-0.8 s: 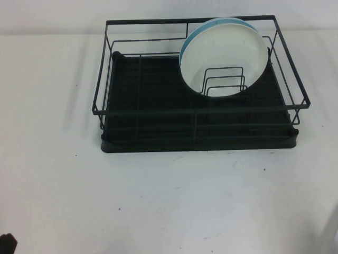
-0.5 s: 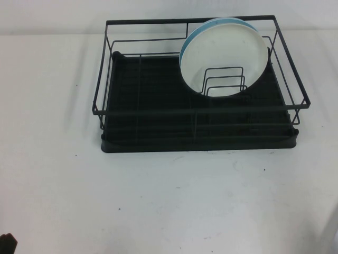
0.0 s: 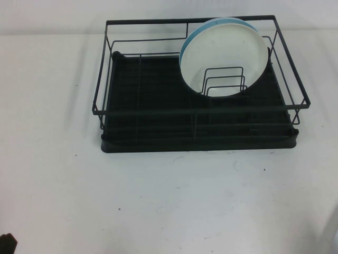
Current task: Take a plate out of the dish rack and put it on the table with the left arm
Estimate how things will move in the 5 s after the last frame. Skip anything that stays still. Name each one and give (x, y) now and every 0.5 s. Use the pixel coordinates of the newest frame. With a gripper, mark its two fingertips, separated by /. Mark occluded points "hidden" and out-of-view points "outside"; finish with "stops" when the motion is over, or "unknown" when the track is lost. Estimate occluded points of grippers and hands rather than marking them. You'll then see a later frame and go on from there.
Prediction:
white plate: (224, 60) (224, 60) (224, 60) (224, 60) (224, 60) (224, 60) (224, 60) (226, 60) (225, 60) (228, 45) (255, 0)
robot's left gripper: (10, 243)/(10, 243) (9, 224)/(9, 224) outside (37, 44)/(37, 44) outside (190, 8)/(198, 17) (202, 26)/(217, 41) (200, 35)/(216, 48) (196, 38)/(209, 47) (201, 32)/(203, 34) outside

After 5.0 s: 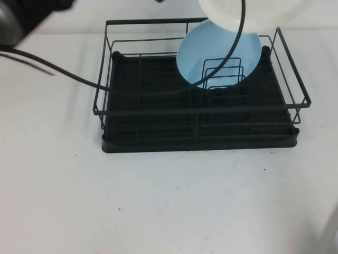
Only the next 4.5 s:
white plate: (255, 0) (200, 119) (183, 175) (183, 189) stops
robot's left gripper: outside (159, 95)/(160, 95) (142, 185)/(143, 185) (139, 188)/(153, 185) (108, 124)/(109, 125) (66, 172)/(66, 173) outside outside (12, 243)/(12, 243) (20, 244)/(20, 244)

